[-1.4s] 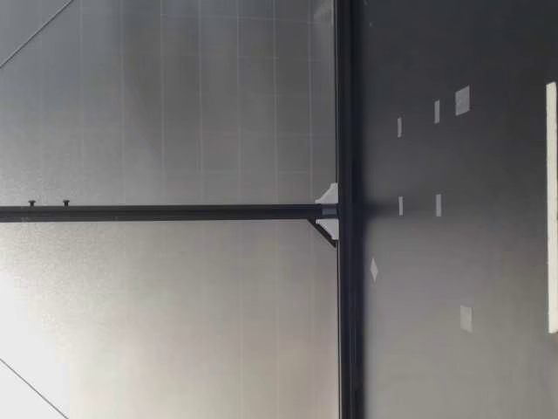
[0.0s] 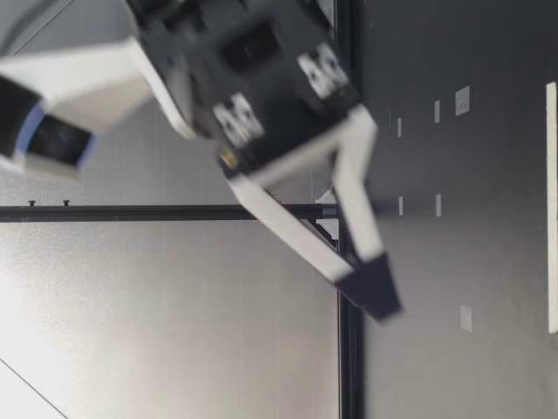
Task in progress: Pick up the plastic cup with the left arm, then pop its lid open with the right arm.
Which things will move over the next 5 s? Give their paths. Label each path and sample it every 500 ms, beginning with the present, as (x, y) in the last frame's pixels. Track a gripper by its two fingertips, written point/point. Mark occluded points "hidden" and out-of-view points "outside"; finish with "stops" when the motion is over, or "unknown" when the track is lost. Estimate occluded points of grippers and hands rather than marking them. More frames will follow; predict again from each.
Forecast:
clear plastic cup with lid: hidden hidden hidden hidden hidden hidden hidden hidden (344, 307) (275, 306) (231, 305)
left gripper: outside outside outside outside outside outside outside outside (388, 314)/(358, 302) (314, 302)/(288, 298) (266, 294)/(243, 295)
right gripper: (391, 316)/(387, 312) (473, 364)/(467, 360) outside outside outside outside outside outside (424, 161)/(427, 154) (283, 197)/(347, 202) (165, 236)/(271, 252)

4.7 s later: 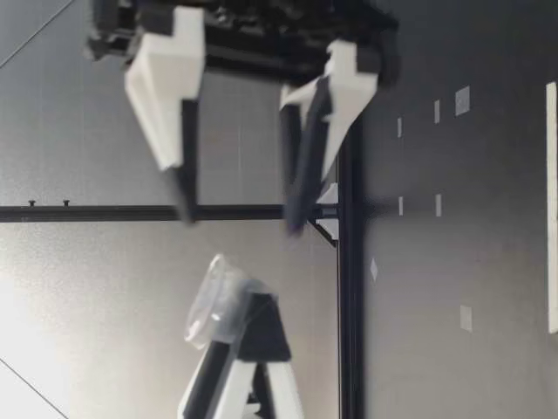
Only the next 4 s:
clear plastic cup with lid: (229, 306) (232, 305) (234, 306) (231, 304) (228, 302) (237, 295) (242, 290) (245, 285) (247, 282)
left gripper: (264, 294)/(242, 296) (268, 293)/(244, 294) (269, 292)/(246, 296) (263, 292)/(244, 295) (258, 290)/(240, 293) (269, 285)/(250, 287) (274, 280)/(254, 282) (278, 275)/(257, 278) (281, 272)/(259, 275)
right gripper: (189, 222)/(294, 234) (148, 246)/(256, 264) (33, 185)/(134, 222) (159, 181)/(200, 201) (218, 177)/(213, 203) (216, 178)/(212, 203) (217, 178)/(214, 203) stops

